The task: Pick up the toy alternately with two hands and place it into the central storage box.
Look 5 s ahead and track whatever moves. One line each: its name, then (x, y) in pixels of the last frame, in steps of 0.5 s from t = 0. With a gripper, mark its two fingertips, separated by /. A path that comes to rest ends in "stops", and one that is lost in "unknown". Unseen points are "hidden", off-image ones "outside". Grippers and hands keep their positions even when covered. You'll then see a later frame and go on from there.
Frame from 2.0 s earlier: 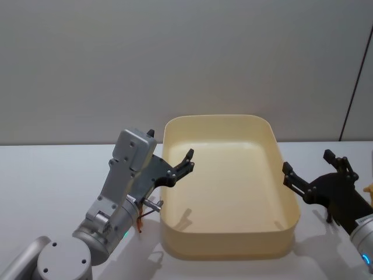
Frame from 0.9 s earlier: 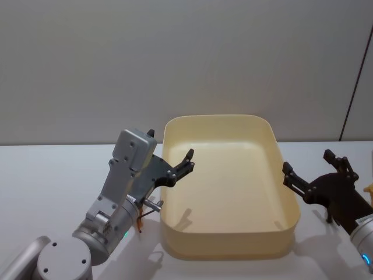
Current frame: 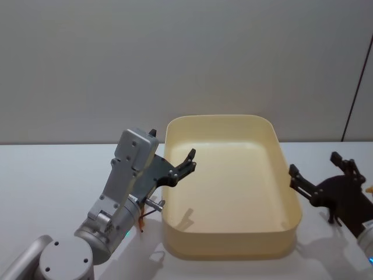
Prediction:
yellow toy calf: (372, 197) (372, 197) (372, 197) (372, 197) (372, 197) (372, 195) (372, 190) (371, 184) (364, 144) (330, 124) (272, 124)
robot's right gripper: (292, 173)/(331, 160) (328, 183)/(369, 170) (358, 211)/outside outside (372, 219)/outside (361, 214)/outside (364, 211)/outside (367, 196)/outside (361, 149)/outside (323, 130)/(335, 126) (261, 135)/(272, 129)

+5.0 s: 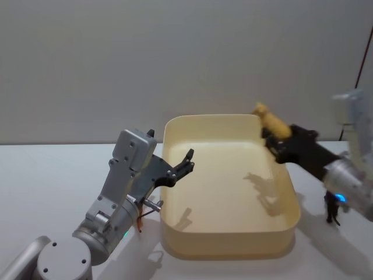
yellow toy calf: (272, 124) (234, 167) stops
black toy panther: (333, 202) (333, 202) (333, 202) (333, 202) (333, 202) (333, 202) (333, 202) (333, 201) (331, 194) (324, 166) (306, 132)
robot's right gripper: (261, 135)/(272, 129) (223, 144)/(244, 130) (240, 140)/(268, 123) (298, 154)/(331, 140) (329, 186)/(363, 172) (335, 203)/(371, 191) (323, 207)/(356, 196) (320, 205)/(345, 197) (325, 202)/(336, 198) (321, 169)/(333, 166) (297, 137)/(309, 133)

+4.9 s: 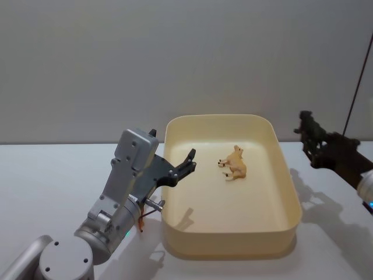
black toy panther: (311, 131) (276, 138) (261, 188) (264, 189) stops
orange toy tiger: (136, 199) (136, 199) (136, 199) (136, 199) (136, 199) (136, 199) (136, 199) (136, 199) (136, 199) (138, 194) (136, 182)
robot's left gripper: (149, 132)/(187, 150) (149, 132)/(187, 150) (149, 132)/(187, 150) (126, 143)/(165, 159) (96, 176)/(136, 186) (98, 204)/(135, 213) (105, 197)/(140, 206) (112, 195)/(145, 205) (117, 190)/(146, 198) (125, 190)/(139, 194) (125, 186)/(135, 190)
robot's right gripper: (302, 139)/(313, 135) (265, 143)/(277, 138) (244, 153)/(268, 140) (238, 156)/(266, 140) stops

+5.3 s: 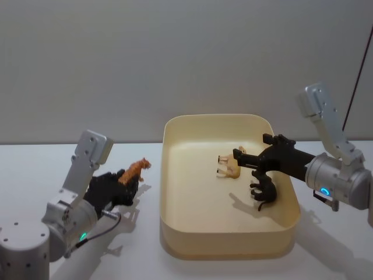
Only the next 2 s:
orange toy tiger: (133, 174) (138, 143) (161, 128) (179, 150) (194, 172)
robot's left gripper: (121, 172)/(131, 176) (124, 142)/(135, 146) (154, 125)/(163, 129) (171, 120)/(180, 125) (171, 115)/(193, 128)

